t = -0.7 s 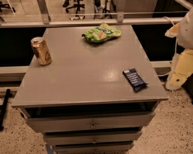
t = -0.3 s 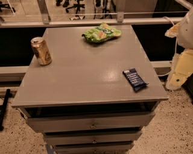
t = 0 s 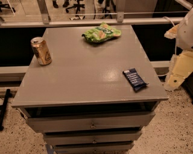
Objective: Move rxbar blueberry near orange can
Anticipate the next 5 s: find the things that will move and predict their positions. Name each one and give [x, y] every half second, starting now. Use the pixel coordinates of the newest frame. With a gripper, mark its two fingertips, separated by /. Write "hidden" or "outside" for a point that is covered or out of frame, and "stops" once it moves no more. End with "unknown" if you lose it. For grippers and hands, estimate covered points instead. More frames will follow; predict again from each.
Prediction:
dark blue snack bar: [135, 80] [135, 80] [135, 80] [135, 80] [134, 80] [133, 81] [129, 78] [123, 69] [117, 62] [108, 59] [92, 54]
robot gripper with yellow fingers: [169, 89]/[166, 35] [152, 92]/[156, 46] [138, 94]/[147, 55] [132, 93]/[142, 62] [130, 89]/[137, 69] [129, 87]/[133, 75] [127, 83]/[130, 73] [122, 73]/[124, 64] [116, 66]/[118, 57] [108, 63]/[110, 54] [91, 58]/[93, 50]

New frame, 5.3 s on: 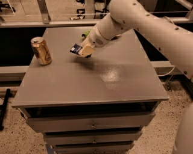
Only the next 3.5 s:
dark blue snack bar: [81, 51] [72, 50] [64, 52] [63, 56] [62, 60] [61, 62] stops
robot gripper with yellow fingers: [80, 54]/[82, 47] [72, 53]/[74, 46] [64, 56]/[66, 48] [66, 59]/[69, 44] [67, 63]/[73, 40] [75, 64]/[83, 35] [95, 59]/[105, 29] [108, 56]/[120, 24]

